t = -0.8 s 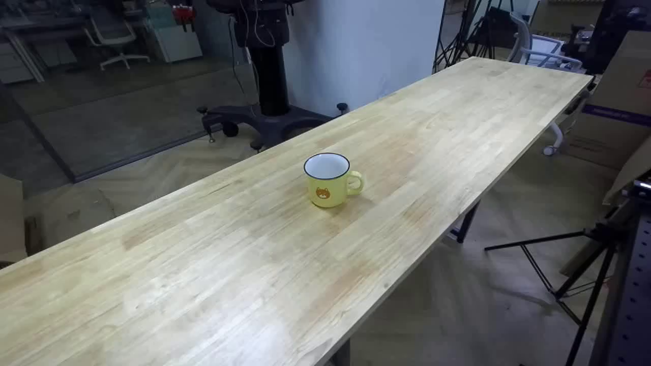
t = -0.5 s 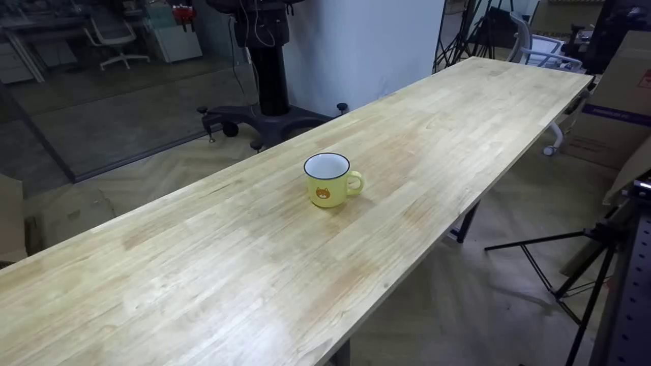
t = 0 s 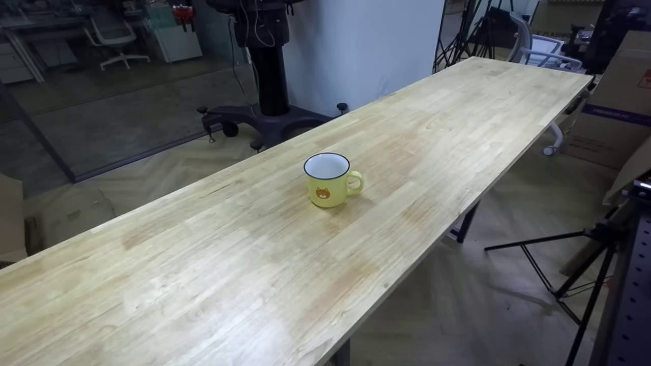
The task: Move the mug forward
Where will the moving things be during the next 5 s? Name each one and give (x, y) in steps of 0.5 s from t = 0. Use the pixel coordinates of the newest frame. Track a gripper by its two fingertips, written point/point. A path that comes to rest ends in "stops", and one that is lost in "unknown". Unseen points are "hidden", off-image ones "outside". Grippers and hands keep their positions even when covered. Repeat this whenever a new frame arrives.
gripper: outside outside outside/(330, 2) (338, 28)/(306, 50) (331, 44)/(300, 66) (337, 99)/(316, 121) (358, 110)/(340, 130) (365, 117)/(347, 136) (355, 131)/(337, 151) (346, 148)/(329, 168) (339, 161)/(330, 172)

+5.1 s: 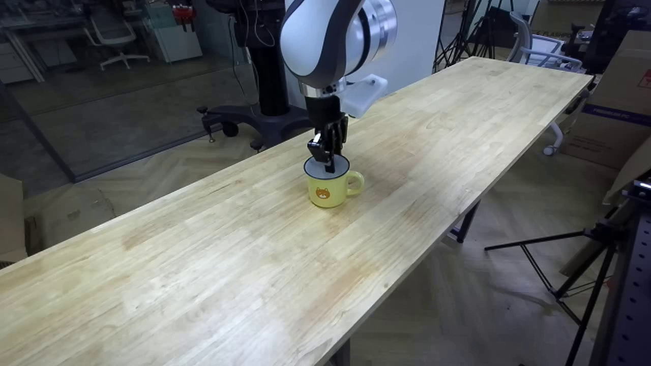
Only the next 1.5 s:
yellow mug with bear print: (330, 180) (334, 182) (362, 183) (380, 183)
gripper: (337, 164)/(330, 172) (341, 170)/(339, 173) (372, 172)/(370, 174) (394, 172)/(391, 174)

